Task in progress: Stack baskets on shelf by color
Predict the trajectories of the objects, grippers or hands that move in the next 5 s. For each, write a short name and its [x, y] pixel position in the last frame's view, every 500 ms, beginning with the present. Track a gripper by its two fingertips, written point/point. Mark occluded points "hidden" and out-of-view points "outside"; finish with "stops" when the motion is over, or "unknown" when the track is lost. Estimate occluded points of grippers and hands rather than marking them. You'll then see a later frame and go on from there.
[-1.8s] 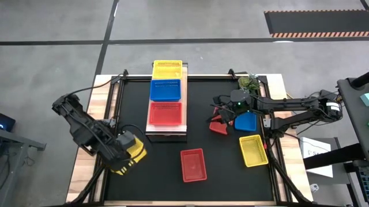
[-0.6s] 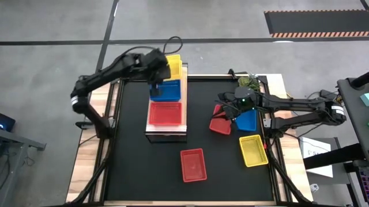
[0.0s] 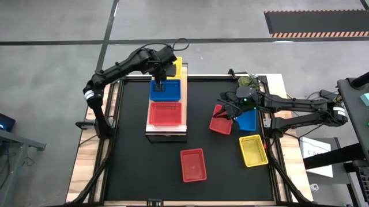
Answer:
left gripper: [171, 72]/[171, 74] [171, 72]/[171, 77] [170, 70]/[170, 79] [180, 99]/[180, 107] [178, 107]/[179, 114] [164, 102]/[168, 108] [154, 101]/[160, 108] stops
right gripper: [212, 116]/[214, 117] [213, 117]/[214, 118] [213, 117]/[214, 118] [212, 118]/[214, 119] [211, 114]/[213, 116] [212, 108]/[213, 115] [213, 109]/[214, 119] [213, 112]/[216, 121] [214, 114]/[218, 122] [216, 117]/[219, 122] [217, 119]/[219, 122]

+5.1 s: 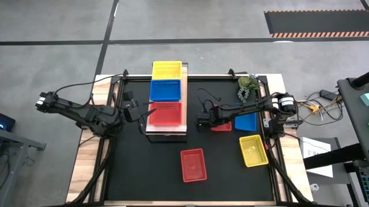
red plastic basket: [221, 117] [213, 108] [208, 97] [202, 99] [186, 108] [169, 110] [165, 110] [165, 112] stops
left gripper: [153, 102]/[157, 108] [152, 101]/[156, 108] [152, 101]/[156, 108] [152, 101]/[157, 107] [152, 101]/[157, 107] [146, 96]/[149, 103] [140, 93]/[144, 99] stops
right gripper: [217, 120]/[219, 122] [214, 112]/[215, 114] [211, 101]/[212, 103] [208, 102]/[208, 104] [194, 110]/[194, 113] [178, 113]/[178, 115] [173, 113]/[173, 116] [172, 114]/[172, 117] [172, 114]/[172, 120] [170, 112]/[170, 120] [175, 110]/[175, 119]

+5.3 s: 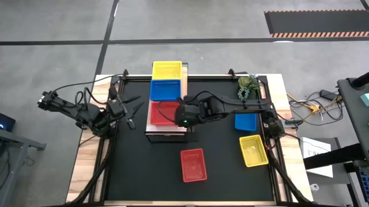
blue plastic basket: [246, 117] [246, 117] [246, 117] [246, 117] [246, 117] [246, 117] [246, 117] [246, 117] [240, 115] [229, 106] [209, 92]
right gripper: [180, 110]/[181, 119] [186, 113]/[187, 122] [204, 112]/[205, 121] [223, 111]/[224, 120] [235, 111]/[236, 120] [237, 113]/[240, 122] [239, 116]/[241, 122] [240, 119]/[241, 121] [237, 117]/[238, 120] [229, 110]/[230, 112] [214, 97]/[214, 99]

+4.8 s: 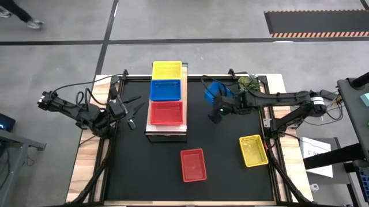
blue plastic basket: [219, 95] [195, 87] [181, 85] [168, 84] [166, 86] [165, 90] stops
left gripper: [142, 97]/[145, 102] [142, 97]/[145, 102] [142, 97]/[145, 102] [142, 97]/[145, 102] [142, 97]/[145, 102] [142, 97]/[145, 102] [142, 97]/[145, 102] [142, 97]/[145, 102] [142, 97]/[145, 102] [144, 98]/[147, 104] [149, 103]/[152, 110]
right gripper: [222, 100]/[223, 102] [201, 91]/[201, 94] [189, 90]/[189, 93] [176, 89]/[176, 91] [174, 90]/[174, 92] [174, 89]/[174, 94] [174, 87]/[174, 95] [178, 92]/[178, 101] [186, 109]/[187, 118] [191, 128]/[193, 136] [190, 144]/[194, 152]

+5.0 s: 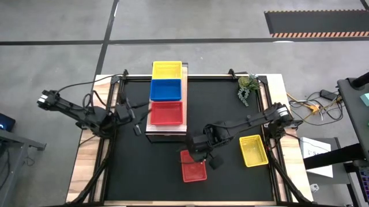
red plastic basket: [193, 165] [193, 165] [193, 165] [193, 165] [193, 164] [186, 157] [182, 139] [177, 122] [174, 105] [170, 106] [168, 106]
left gripper: [149, 103]/[152, 110] [158, 113]/[160, 121] [157, 117]/[158, 125] [157, 117]/[158, 125] [157, 117]/[158, 124] [156, 116]/[157, 124] [151, 113]/[153, 120] [146, 109]/[148, 117] [142, 108]/[144, 114] [140, 105]/[141, 112] [138, 105]/[141, 112]
right gripper: [190, 144]/[194, 152] [191, 158]/[195, 166] [194, 159]/[199, 167] [197, 159]/[202, 164] [198, 160]/[199, 162] [193, 156]/[194, 158] [189, 142]/[190, 144] [186, 128]/[186, 130] [183, 112]/[182, 114] [178, 113]/[178, 115] [176, 113]/[176, 116]

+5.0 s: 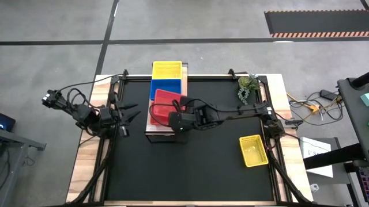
right gripper: [176, 113]/[176, 116] [177, 111]/[176, 119] [178, 109]/[178, 118] [179, 105]/[179, 114] [182, 104]/[182, 113] [183, 106]/[183, 114] [181, 108]/[181, 116] [180, 108]/[181, 116] [182, 108]/[182, 116] [187, 113]/[188, 121] [195, 122]/[197, 130]

